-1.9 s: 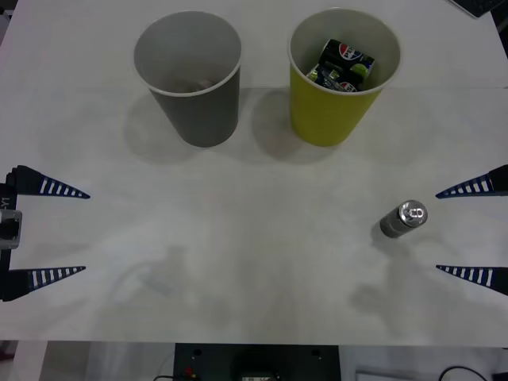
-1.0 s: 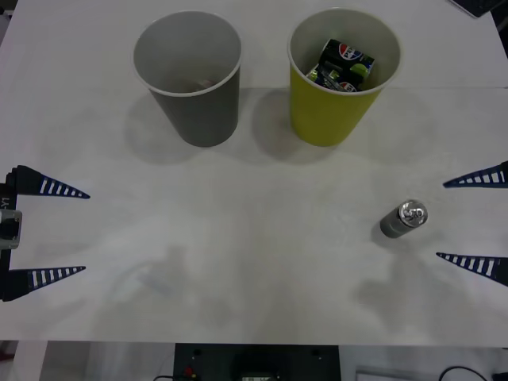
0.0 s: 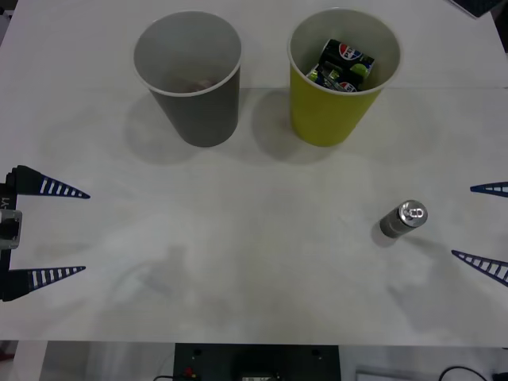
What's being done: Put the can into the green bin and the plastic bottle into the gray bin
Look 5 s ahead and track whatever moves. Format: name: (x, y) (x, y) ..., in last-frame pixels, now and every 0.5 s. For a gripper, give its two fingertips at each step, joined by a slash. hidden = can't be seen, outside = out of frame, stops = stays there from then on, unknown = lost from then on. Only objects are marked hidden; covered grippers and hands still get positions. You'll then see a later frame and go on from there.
black Pepsi can: (403, 219) (403, 219) (403, 219) (403, 219) (403, 219) (403, 219) (403, 219) (403, 219) (404, 221) (414, 219) (424, 211)
robot's right gripper: (457, 249)/(474, 191) (457, 258)/(478, 204) (443, 253)/(468, 210) (427, 246)/(454, 210) (408, 241)/(437, 208) (390, 236)/(420, 203) (378, 232)/(409, 199) (382, 224)/(399, 206) (390, 216)/(392, 214) (399, 214)/(402, 211) (409, 206)/(412, 203)

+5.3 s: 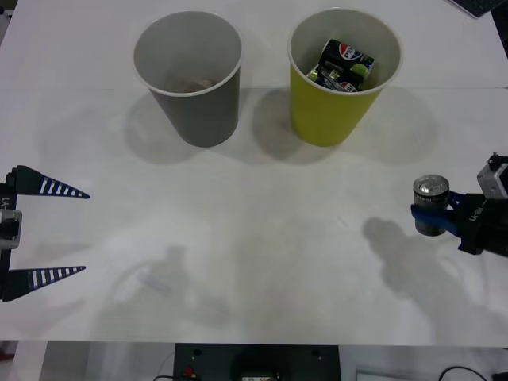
black Pepsi can: (431, 206) (444, 192) (460, 176) (465, 140) (446, 82) (417, 63) (387, 44) (359, 29) (356, 54) (353, 75) (353, 75)
robot's right gripper: (415, 201)/(417, 198) (426, 190)/(429, 188) (441, 174)/(444, 172) (445, 141)/(448, 139) (427, 87)/(430, 84) (392, 44)/(395, 42) (362, 21)/(365, 18) (341, 30)/(361, 13) (355, 33)/(389, 3) (409, 52)/(431, 17) (459, 107)/(464, 57)

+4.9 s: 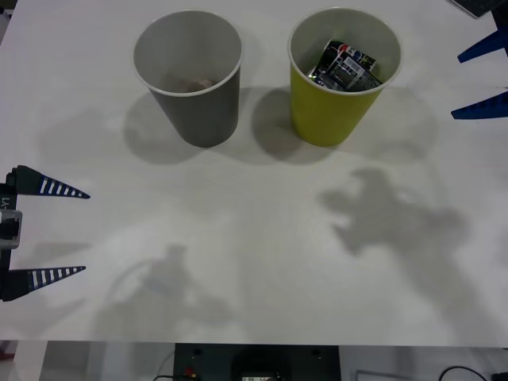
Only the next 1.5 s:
robot's right gripper: (455, 101)/(461, 53) (476, 155)/(475, 97) (485, 207)/(477, 143) (490, 249)/(478, 185)

